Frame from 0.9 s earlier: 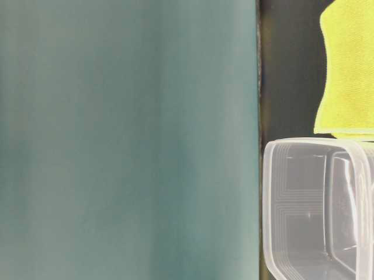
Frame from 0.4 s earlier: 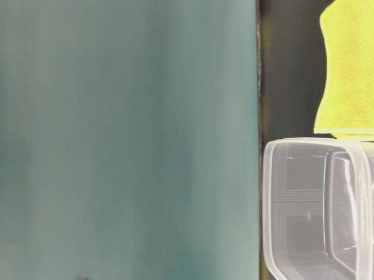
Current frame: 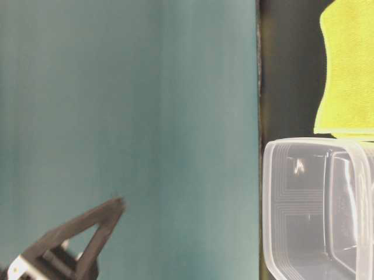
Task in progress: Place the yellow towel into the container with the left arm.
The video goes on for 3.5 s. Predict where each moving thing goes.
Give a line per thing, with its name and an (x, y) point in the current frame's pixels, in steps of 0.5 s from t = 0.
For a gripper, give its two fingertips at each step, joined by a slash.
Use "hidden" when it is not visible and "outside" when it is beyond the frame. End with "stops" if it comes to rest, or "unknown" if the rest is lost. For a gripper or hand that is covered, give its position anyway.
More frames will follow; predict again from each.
yellow towel: (350, 71) (350, 71) (350, 71) (353, 71) (284, 55) (250, 94) (228, 146) (206, 199)
black robot gripper: (123, 204)/(118, 199) (192, 104)/(189, 99) (345, 61)/(343, 57) outside (235, 22)/(233, 23) (220, 75)/(218, 74) (202, 140)/(199, 138) (184, 205)/(180, 201)

